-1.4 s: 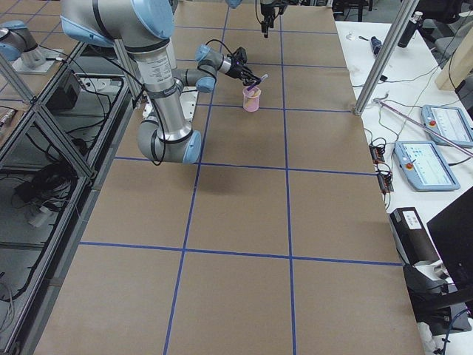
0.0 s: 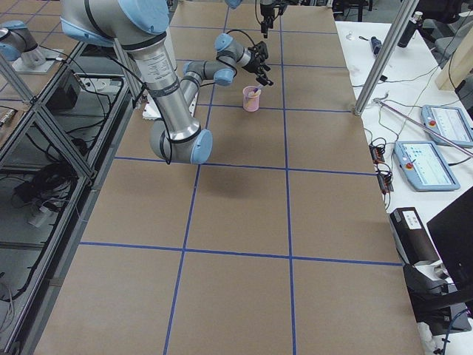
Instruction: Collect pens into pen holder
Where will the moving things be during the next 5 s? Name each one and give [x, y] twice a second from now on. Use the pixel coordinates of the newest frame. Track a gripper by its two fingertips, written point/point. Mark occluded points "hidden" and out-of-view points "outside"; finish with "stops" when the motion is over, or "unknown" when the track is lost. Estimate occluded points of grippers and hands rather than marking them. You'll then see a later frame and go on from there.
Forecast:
robot's left gripper: [272, 31]/[266, 40] [267, 27]/[263, 37] [263, 7]/[260, 13] outside outside outside outside outside outside stops
robot's right gripper: [269, 71]/[272, 85] [291, 94]/[293, 107] [304, 132]/[311, 148] [305, 185]/[315, 205] [279, 231]/[287, 256] [268, 243]/[274, 269] [268, 244]/[273, 271] [271, 242]/[277, 269] [269, 245]/[276, 271] [267, 246]/[274, 272] [265, 246]/[272, 273]

